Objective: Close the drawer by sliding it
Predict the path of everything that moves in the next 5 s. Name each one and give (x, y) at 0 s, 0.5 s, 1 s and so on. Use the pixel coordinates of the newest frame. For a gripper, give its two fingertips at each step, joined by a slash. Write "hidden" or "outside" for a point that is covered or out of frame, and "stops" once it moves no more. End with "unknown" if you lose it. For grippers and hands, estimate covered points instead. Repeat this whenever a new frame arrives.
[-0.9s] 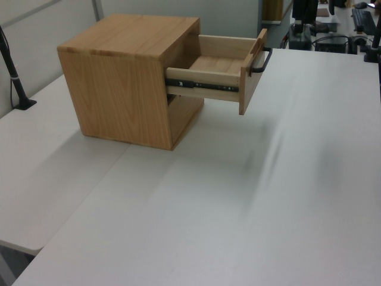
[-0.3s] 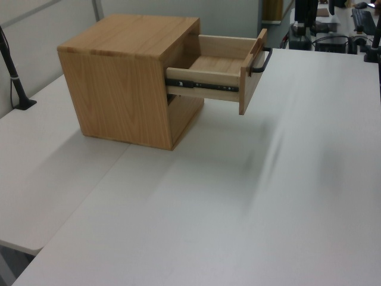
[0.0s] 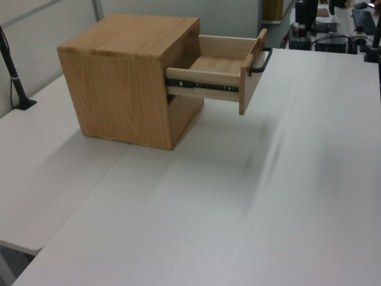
wooden drawer with black handle: (217, 69) (217, 69) (210, 69) (209, 68) (208, 68) (196, 67) (186, 66) (185, 66) (185, 66) (183, 66) (171, 65)
gripper: (308, 31)/(303, 37) (305, 48)/(304, 49) (273, 65)/(273, 65) (273, 65)/(273, 65) (273, 65)/(273, 65) (263, 64)/(263, 64) (263, 64)/(263, 64) (263, 64)/(263, 64) (259, 62)/(259, 62) (241, 57)/(241, 57) (226, 63)/(226, 63)

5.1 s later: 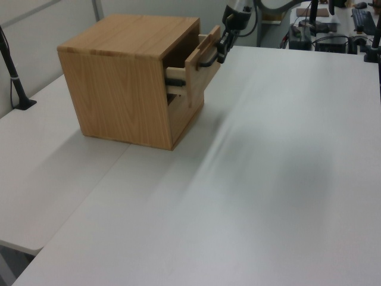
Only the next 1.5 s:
wooden drawer with black handle: (168, 64) (152, 63) (147, 62) (146, 62)
gripper: (221, 63)/(220, 63) (202, 61)/(202, 61) (196, 60)/(196, 60) (203, 59)/(202, 59)

